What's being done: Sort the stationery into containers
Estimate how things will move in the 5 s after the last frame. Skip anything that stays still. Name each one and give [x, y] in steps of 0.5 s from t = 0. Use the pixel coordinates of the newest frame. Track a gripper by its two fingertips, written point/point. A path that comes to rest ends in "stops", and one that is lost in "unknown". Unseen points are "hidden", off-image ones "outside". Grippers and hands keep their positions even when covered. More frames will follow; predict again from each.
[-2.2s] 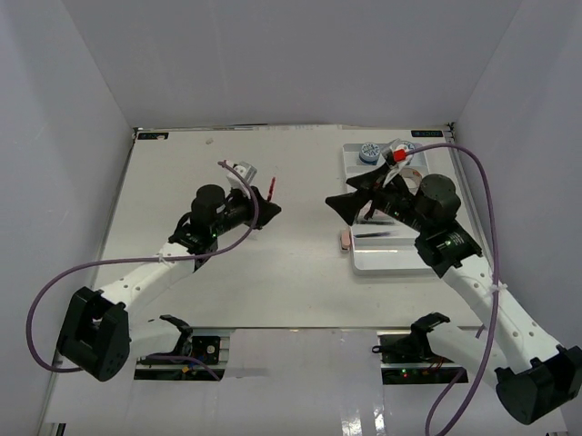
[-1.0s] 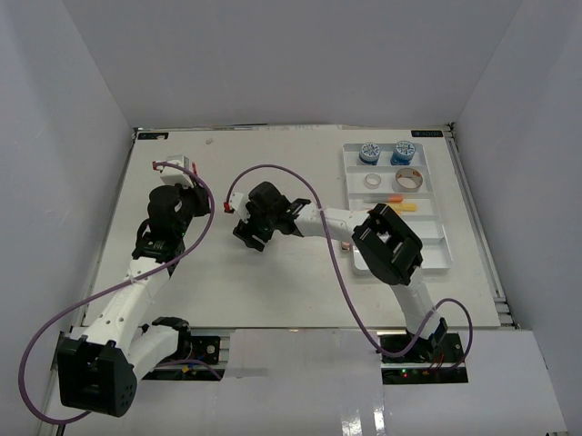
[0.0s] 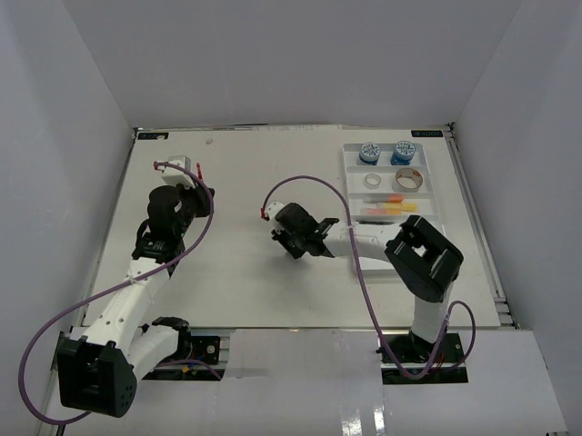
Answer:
red pen: [206, 188] [207, 188] [209, 189] [209, 190] [211, 191] [228, 196] [242, 203] [254, 210] stops
clear pen cap: hidden hidden hidden hidden hidden hidden hidden [274, 168] [267, 176] [264, 178] [265, 180]
robot's left gripper: [210, 189]/[212, 189] [213, 191]/[215, 190] [214, 191]/[216, 191] [215, 191]/[217, 191] [217, 192]/[219, 192] [238, 196]/[240, 197] [264, 215]/[266, 217] stops
robot's right gripper: [289, 249]/[291, 247] [300, 261]/[307, 256] [300, 259]/[308, 253] [300, 260]/[307, 255] [301, 257]/[303, 256] [293, 224]/[296, 222] [287, 165]/[290, 163] [272, 168]/[275, 167] [265, 175]/[267, 174] stops

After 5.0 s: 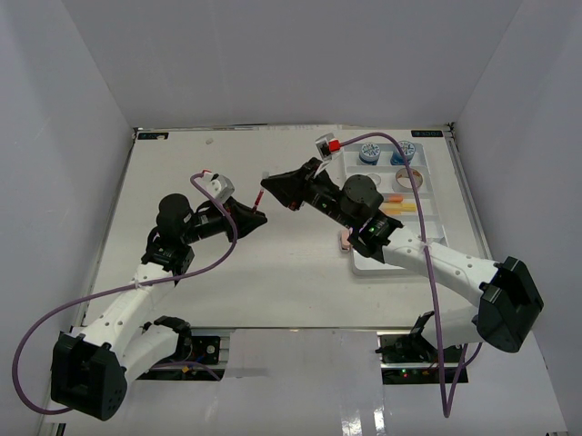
red pen: [254, 210] [254, 211] [255, 211] [255, 211] [255, 213] [255, 213] [257, 207] [260, 197] [265, 198] [269, 207] [270, 211]
clear pen cap: [265, 180] [263, 180] [264, 177] [265, 177] [265, 184] [263, 185] [264, 181] [266, 177] [272, 178] [278, 189] [280, 193]
robot's left gripper: [266, 216]/[267, 218] [267, 217]/[268, 219] [267, 217]/[268, 219] [267, 217]/[268, 219] [267, 218]/[268, 220] [267, 219]/[268, 221] [271, 211]/[272, 213] [274, 205]/[274, 207] [277, 203]/[278, 205] [280, 221]/[281, 223] [281, 224]/[281, 227]
robot's right gripper: [263, 180]/[265, 178] [261, 179]/[262, 177] [262, 177]/[264, 175] [263, 177]/[265, 175] [263, 184]/[265, 182] [261, 187]/[262, 185] [260, 182]/[262, 180] [256, 190]/[265, 178] [274, 201]/[289, 179] [280, 185]/[292, 153] [265, 198]/[266, 172]

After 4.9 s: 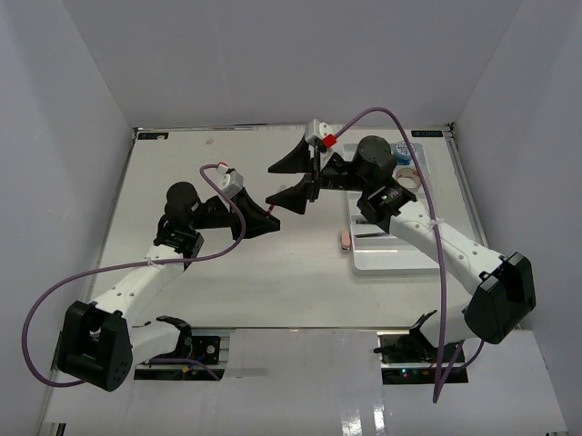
robot's right gripper: [265, 197]/[268, 170] [264, 193]/[264, 182] [262, 192]/[262, 188] [261, 193]/[261, 191] [260, 196]/[260, 194] [260, 204]/[260, 202] [257, 207]/[257, 204] [256, 205]/[255, 202] [256, 198]/[256, 196] [256, 196]/[256, 194] [257, 209]/[257, 206]

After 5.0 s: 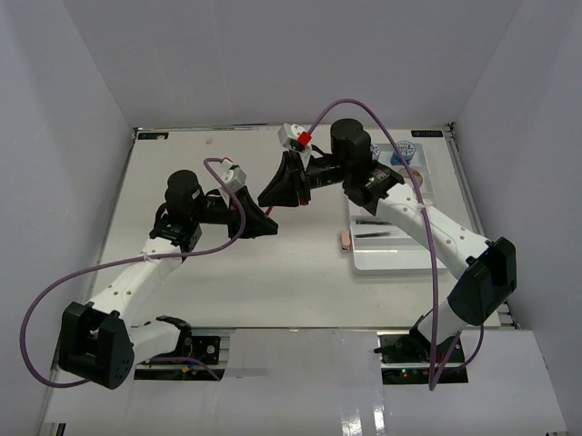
clear pen cap: hidden hidden [272, 202] [273, 201] [274, 194] [276, 190] stops
robot's right gripper: [257, 207]/[256, 205] [258, 229]/[257, 223] [260, 243]/[259, 227] [281, 238]/[285, 219] [290, 221]/[294, 195] [278, 199]/[280, 179] [274, 195]/[274, 184] [274, 193]/[273, 190] stops

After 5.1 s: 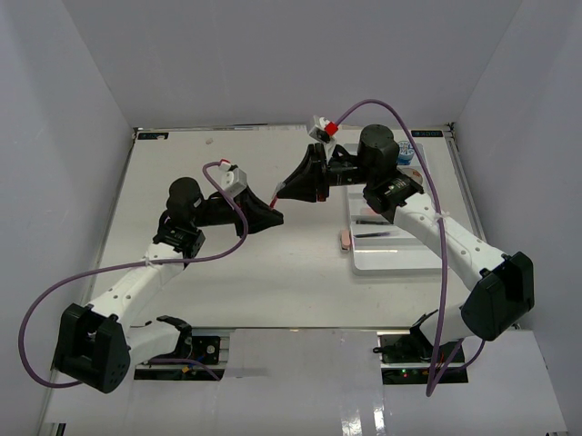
red pen: [271, 205] [274, 201] [289, 201] [353, 207] [381, 222] [378, 233] [378, 233] hidden hidden hidden hidden
clear pen cap: [279, 189] [281, 184] [299, 183] hidden hidden [393, 232] hidden hidden hidden hidden hidden
robot's left gripper: [284, 218]/[284, 220] [284, 214]/[285, 227] [279, 203]/[287, 227] [254, 187]/[276, 200] [251, 186]/[274, 197] [250, 187]/[273, 197] [244, 187]/[269, 195] stops
robot's right gripper: [276, 192]/[276, 189] [278, 187]/[278, 185] [298, 185]/[298, 182] [380, 192]/[382, 192] [394, 215]/[395, 216] [396, 218]/[416, 232] [349, 214]/[376, 213] [330, 237]/[354, 232] [329, 241]/[349, 237] stops

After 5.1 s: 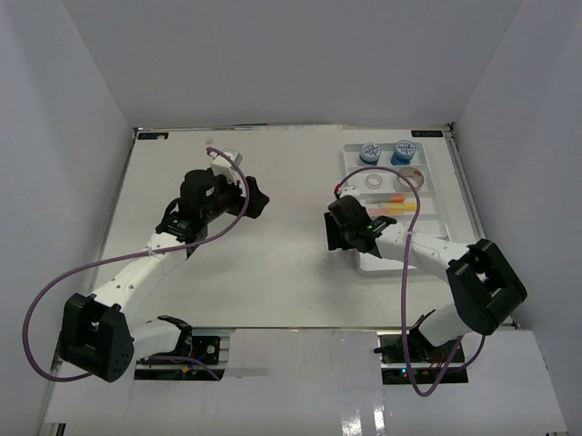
robot's right gripper: [333, 241]/[354, 238] [336, 246]/[351, 243] [340, 238]/[347, 236] [356, 222]/[364, 222] [389, 242]/[395, 246] [392, 243]/[396, 249] [400, 251]/[404, 257] [401, 256]/[405, 262] [400, 253]/[404, 260] [396, 244]/[405, 259] [414, 207]/[439, 228]

